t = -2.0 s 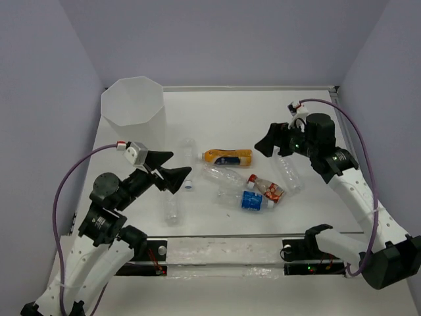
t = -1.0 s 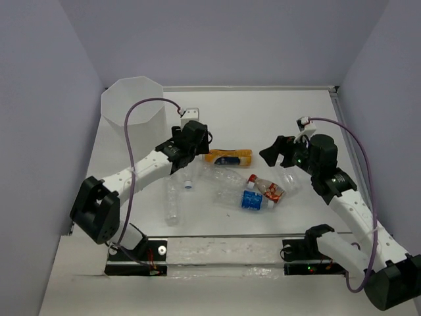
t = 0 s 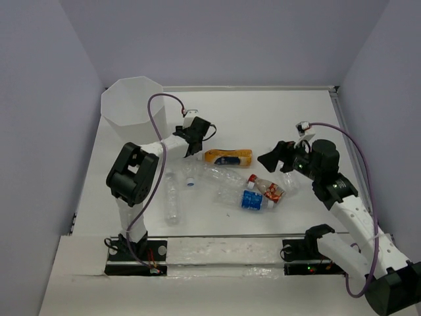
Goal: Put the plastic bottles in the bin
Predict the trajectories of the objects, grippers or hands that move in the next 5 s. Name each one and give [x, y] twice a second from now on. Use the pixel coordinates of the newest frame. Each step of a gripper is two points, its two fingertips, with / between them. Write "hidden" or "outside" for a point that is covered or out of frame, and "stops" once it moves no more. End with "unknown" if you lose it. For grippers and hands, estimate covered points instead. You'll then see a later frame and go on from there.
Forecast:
clear plastic bottle with blue-white cap: [190, 160] [191, 137] [126, 72] hidden hidden hidden hidden hidden hidden hidden hidden
clear plastic bottle with white cap: [172, 197] [172, 197] [172, 197] [173, 197] [176, 195] [189, 185] [173, 113] [145, 78] [137, 106] [136, 119] [136, 118]
robot's left gripper: [182, 145]/[193, 144] [184, 115]/[198, 114] [101, 46]/[117, 37] [103, 56]/[118, 50] [102, 57]/[127, 45] [124, 96]/[148, 90] [116, 154]/[137, 144] [158, 178]/[175, 170] [170, 182]/[184, 174] [186, 173]/[204, 168] [202, 166]/[221, 162]
robot's right gripper: [257, 157]/[272, 154] [248, 162]/[262, 158] [211, 182]/[225, 173] [171, 184]/[189, 174] [164, 189]/[182, 181] [177, 183]/[191, 177] [159, 102]/[178, 94] [130, 68]/[149, 60] [124, 90]/[145, 77] [220, 100]/[234, 96] [266, 153]/[287, 155]

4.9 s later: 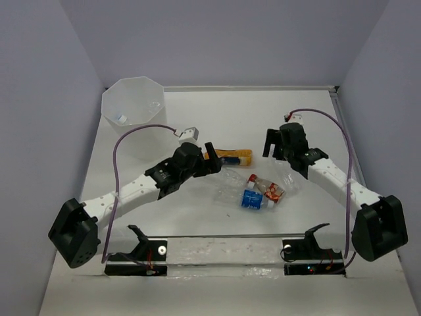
clear plastic bottle with white cap: [226, 177] [228, 176] [228, 176] [228, 174] [228, 174] [228, 174] [228, 174] [229, 174] [228, 174] [225, 176] [215, 166]
clear plastic bottle with blue-white cap: [287, 171] [293, 171] [288, 169] [286, 169] [288, 159] [284, 156] [278, 155] [276, 156] [275, 157] [268, 159] [262, 158]
orange bottle with dark blue label: [227, 157] [227, 157] [227, 157] [228, 155] [228, 151] stops
clear bottle with blue label: [244, 199] [243, 201] [243, 201] [243, 201] [243, 201] [243, 201] [243, 201] [243, 200] [243, 201] [242, 213] [241, 223]
robot's left gripper: [202, 165]/[221, 162] [201, 181]/[218, 172] [203, 180]/[220, 169] [206, 176]/[220, 166] [209, 171]/[218, 165] [202, 176]/[218, 166] [203, 173]/[219, 164] [205, 167]/[221, 158] [208, 168]/[224, 158] [207, 167]/[220, 159] [194, 164]/[207, 155]
robot's right gripper: [266, 148]/[287, 151] [276, 160]/[296, 162] [275, 163]/[294, 163] [278, 163]/[291, 163] [279, 150]/[294, 151] [275, 144]/[289, 144] [267, 147]/[281, 147] [265, 149]/[280, 148] [263, 151]/[277, 150] [260, 151]/[274, 150] [246, 155]/[259, 152]

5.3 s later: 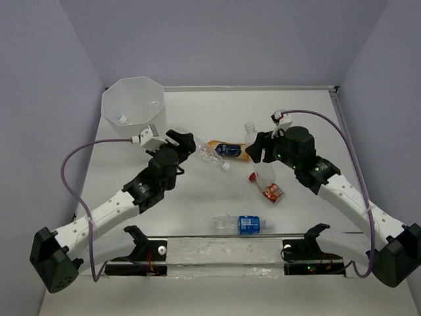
clear plastic bottle with white cap: [204, 150] [152, 105] [132, 101] [137, 113] [136, 115] stops
clear plastic bottle with blue-white cap: [261, 155] [257, 156] [242, 147] [206, 114] [169, 82] [149, 86] [140, 112] [150, 123] stops
clear bottle with blue label: [241, 224] [241, 218] [241, 214] [241, 215] [241, 216] [241, 216] [241, 216] [241, 216] [241, 216] [240, 216] [237, 209]
robot's left gripper: [176, 143]/[190, 134] [81, 79]/[98, 60] [87, 86]/[109, 71] [99, 92]/[123, 80] [146, 160]/[165, 155] [163, 172]/[180, 170] [166, 171]/[182, 167] [171, 168]/[188, 164] [172, 161]/[191, 158] [168, 155]/[187, 154] [176, 161]/[195, 160]
robot's right gripper: [245, 149]/[258, 145] [244, 148]/[256, 144] [233, 147]/[244, 142] [190, 111]/[202, 104] [151, 66]/[164, 61] [129, 75]/[141, 66] [123, 96]/[140, 81] [201, 130]/[216, 116] [223, 215]/[235, 198] [218, 222]/[231, 206] [216, 207]/[225, 197]

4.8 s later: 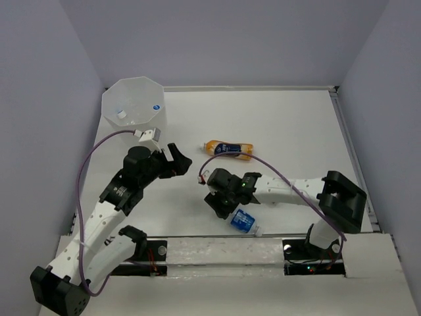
orange bottle with dark blue label: [227, 149] [228, 149] [229, 149] [230, 149] hidden [227, 141] [200, 92] [138, 63] [123, 92] [131, 99] [133, 101]
clear bottle with blue label: [237, 217] [249, 192] [280, 169] [284, 170] [282, 172] [281, 172] [279, 173] [275, 174] [269, 171] [244, 156] [201, 112]
robot's left gripper: [172, 162]/[191, 161] [198, 149]/[219, 153] [226, 138]/[241, 153] [233, 142]/[245, 159] [238, 140]/[248, 157] [236, 138]/[242, 147] [218, 87]/[231, 95] [112, 42]/[131, 39] [107, 85]/[127, 77] [101, 78]/[124, 67] [107, 115]/[129, 107]
robot's right gripper: [219, 216]/[226, 207] [248, 159]/[261, 155] [280, 143]/[294, 146] [279, 151]/[293, 153] [277, 152]/[290, 154] [276, 153]/[289, 154] [273, 154]/[285, 155] [267, 157]/[278, 156] [262, 157]/[274, 155] [240, 141]/[250, 137] [189, 98]/[200, 92]

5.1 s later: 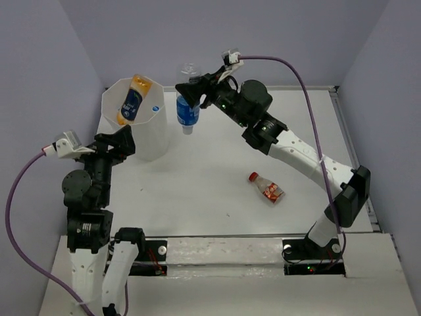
clear bottle with blue label: [188, 98] [151, 73] [144, 105] [141, 119] stops
small bottle with red cap and red label: [267, 188] [267, 188] [267, 188] [267, 188] [267, 188] [267, 188] [251, 170] [230, 147] [168, 89] [152, 84] [152, 101]
robot's left gripper: [108, 135]/[129, 125] [123, 164]/[142, 153] [124, 164]/[144, 154] [124, 164]/[144, 155] [142, 160]/[162, 161] [129, 153]/[150, 163] [122, 149]/[144, 154] [104, 153]/[125, 148] [100, 154]/[121, 147] stops
robot's right gripper: [177, 82]/[189, 77] [140, 59]/[153, 53] [135, 84]/[151, 74] [155, 103]/[173, 91] [241, 167]/[262, 161] [250, 186]/[269, 178] [252, 184]/[260, 180] [216, 137]/[225, 133] [157, 47]/[166, 40] [144, 76]/[151, 69] [136, 91]/[151, 75]

